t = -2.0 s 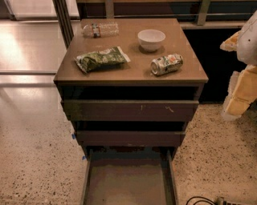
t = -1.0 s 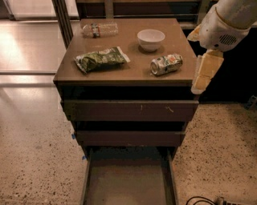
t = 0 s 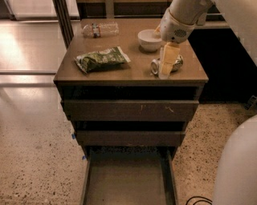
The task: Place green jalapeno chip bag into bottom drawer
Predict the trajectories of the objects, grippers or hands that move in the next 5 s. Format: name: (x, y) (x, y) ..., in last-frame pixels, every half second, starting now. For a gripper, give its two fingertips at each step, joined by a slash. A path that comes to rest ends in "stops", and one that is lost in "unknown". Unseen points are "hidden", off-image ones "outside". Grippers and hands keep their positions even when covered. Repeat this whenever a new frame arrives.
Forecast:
green jalapeno chip bag: (102, 60) (102, 60) (102, 60) (102, 60) (102, 60) (102, 60) (102, 60) (100, 61) (100, 61) (98, 59) (95, 52)
robot gripper: (163, 78)/(153, 36) (143, 74)/(130, 33) (123, 71)/(107, 31) (122, 72)/(105, 31) (112, 76)/(94, 38) (103, 80)/(84, 47) (101, 78)/(86, 54) (95, 71)/(88, 60) (92, 68)/(89, 62) (90, 65)/(87, 59) (84, 56)/(80, 50)

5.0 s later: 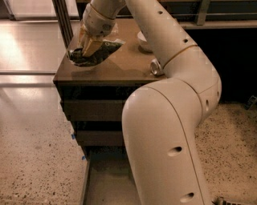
green jalapeno chip bag: (95, 52) (100, 42) (119, 56) (135, 73) (134, 72) (130, 81) (128, 106) (131, 132) (130, 139) (133, 161) (136, 182)
robot gripper: (84, 56)/(80, 50) (87, 41)/(83, 34) (107, 54)/(103, 46) (125, 71)/(120, 63) (123, 70)/(119, 62) (118, 77)/(115, 68) (114, 105)/(112, 97) (118, 133)/(115, 126) (116, 140)/(114, 133) (120, 161)/(118, 154) (124, 181)/(123, 175)

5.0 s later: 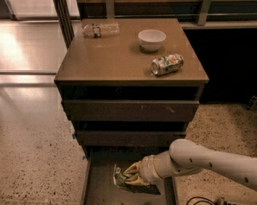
green jalapeno chip bag: (136, 182) (136, 185) (132, 195) (127, 199) (124, 188) (121, 179) (118, 174) (116, 176) (116, 178) stops
robot gripper: (124, 181)/(123, 175) (125, 184)/(123, 177) (121, 194)/(120, 187) (117, 197)/(117, 191) (115, 187)/(115, 181) (113, 179)/(112, 173) (110, 174)/(110, 169) (108, 176)/(108, 170) (109, 177)/(109, 172) stops

